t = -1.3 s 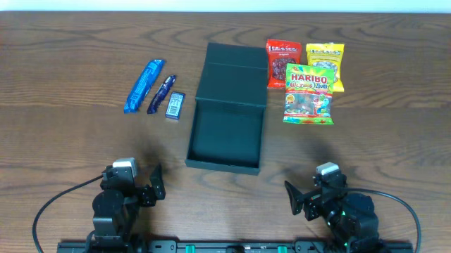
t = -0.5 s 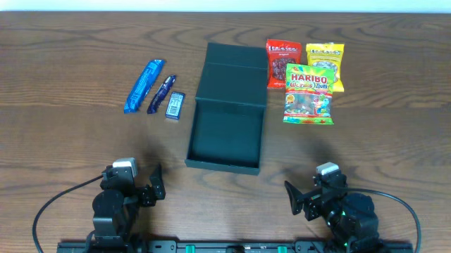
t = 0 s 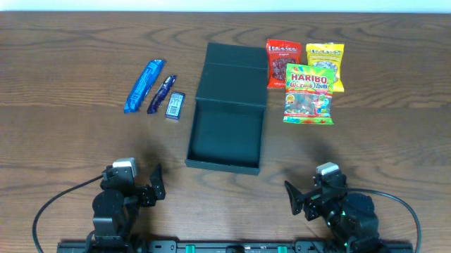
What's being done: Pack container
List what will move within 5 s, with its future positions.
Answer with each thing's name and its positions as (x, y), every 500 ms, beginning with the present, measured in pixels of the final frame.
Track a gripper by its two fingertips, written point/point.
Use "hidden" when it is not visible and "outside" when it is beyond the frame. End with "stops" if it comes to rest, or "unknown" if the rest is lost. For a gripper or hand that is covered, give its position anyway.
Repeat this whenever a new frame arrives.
right gripper: (286, 182)/(315, 176) (285, 176)/(312, 172) (285, 171)/(309, 168) (285, 165)/(307, 163) (288, 155)/(306, 150) (290, 130)/(313, 129) (292, 104)/(321, 107) (295, 103)/(321, 106) (298, 103)/(321, 105) (303, 107)/(321, 108) (309, 113)/(321, 115)

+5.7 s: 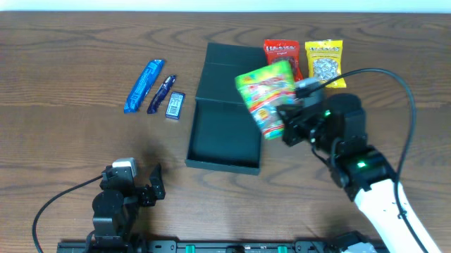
green Haribo gummy bag: (271, 99) (228, 115) (219, 128) (222, 140) (223, 142) (224, 142) (225, 142) (233, 134) (239, 130) stops
dark box with hinged lid: (228, 108) (228, 108) (228, 108) (228, 108) (228, 108) (229, 108) (230, 109) (238, 102) (244, 98) stops
right gripper: (279, 109)/(286, 115) (240, 122)/(245, 126) (228, 132)/(233, 131) (226, 145)/(234, 130) (239, 143)/(250, 131) (253, 138)/(266, 134) (258, 139)/(267, 137) (265, 131)/(273, 130) (265, 128)/(278, 127) (261, 126)/(280, 125) (267, 131)/(289, 131)

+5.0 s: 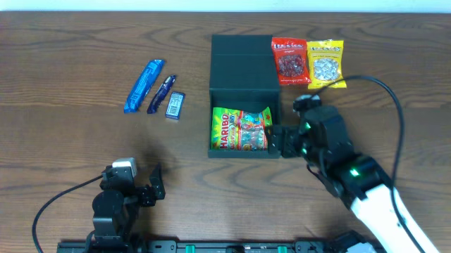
left gripper: (159, 164)/(130, 164) (159, 164)/(130, 164) (161, 163)/(131, 164) (166, 159)/(136, 161) (160, 125)/(129, 126) (157, 87)/(126, 87) (156, 67)/(126, 67) (152, 76)/(123, 76) (155, 85)/(127, 84) (152, 90)/(128, 86) (145, 90)/(132, 87)
right gripper: (267, 131)/(289, 131) (270, 157)/(298, 153) (268, 163)/(296, 157) stops

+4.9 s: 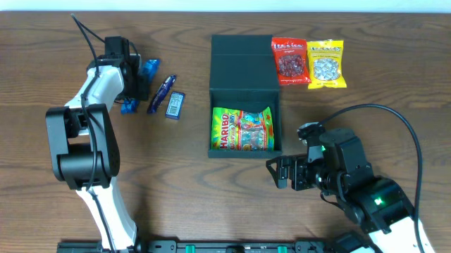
bright blue cookie pack: (140, 86) (137, 90) (143, 70) (183, 81) (222, 92) (245, 103) (244, 109) stops
left gripper: (146, 90)/(132, 86) (143, 92)/(130, 89) (149, 78)/(135, 75) (182, 89)/(174, 82) (215, 99)/(213, 88) (236, 110)/(236, 95) (238, 116)/(229, 99) (231, 111)/(210, 95) (211, 125)/(183, 112) stops
right gripper: (268, 163)/(296, 157) (268, 163)/(296, 157) (268, 163)/(296, 157) (268, 163)/(296, 157) (268, 163)/(296, 157) (268, 163)/(296, 157) (268, 163)/(296, 157) (268, 163)/(296, 157) (268, 163)/(296, 157) (267, 161)/(295, 156) (290, 126)/(319, 126)

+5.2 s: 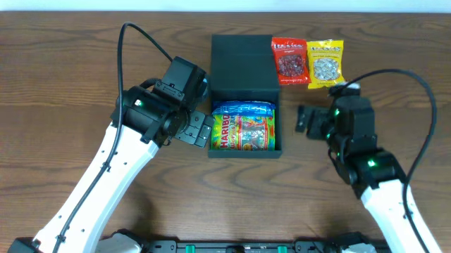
yellow candy bag: (326, 64) (326, 64) (326, 64) (326, 65) (330, 65) (329, 78) (326, 96) stops
right gripper: (300, 112)/(329, 115) (314, 86)/(342, 94) (314, 79)/(341, 86) (314, 72)/(340, 78) (320, 72)/(336, 77) (321, 81)/(337, 85) (322, 84)/(341, 89) (311, 90)/(338, 96) (311, 97)/(333, 102) (313, 102)/(329, 106) (319, 104)/(333, 108)

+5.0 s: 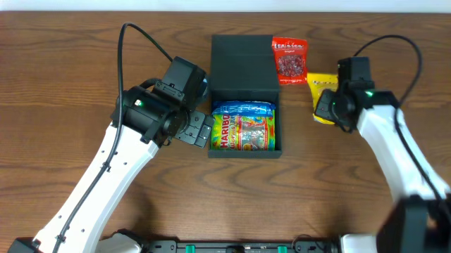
yellow candy bag: (328, 98) (292, 104) (266, 115) (259, 124) stops
left gripper: (209, 128)/(182, 115) (209, 128)/(182, 115) (209, 128)/(182, 115) (209, 128)/(182, 115) (209, 128)/(182, 115) (208, 128)/(181, 115) (203, 131)/(174, 119) (189, 145)/(158, 134) (171, 163)/(140, 152) (171, 168)/(140, 156) (172, 168)/(140, 156)
right gripper: (319, 104)/(333, 108) (287, 117)/(300, 117) (262, 129)/(275, 125) (253, 135)/(266, 129) (247, 136)/(266, 130) (261, 136)/(288, 136) (274, 140)/(302, 143) (281, 127)/(311, 132) (289, 93)/(319, 98) (282, 70)/(309, 74) (276, 70)/(303, 72)

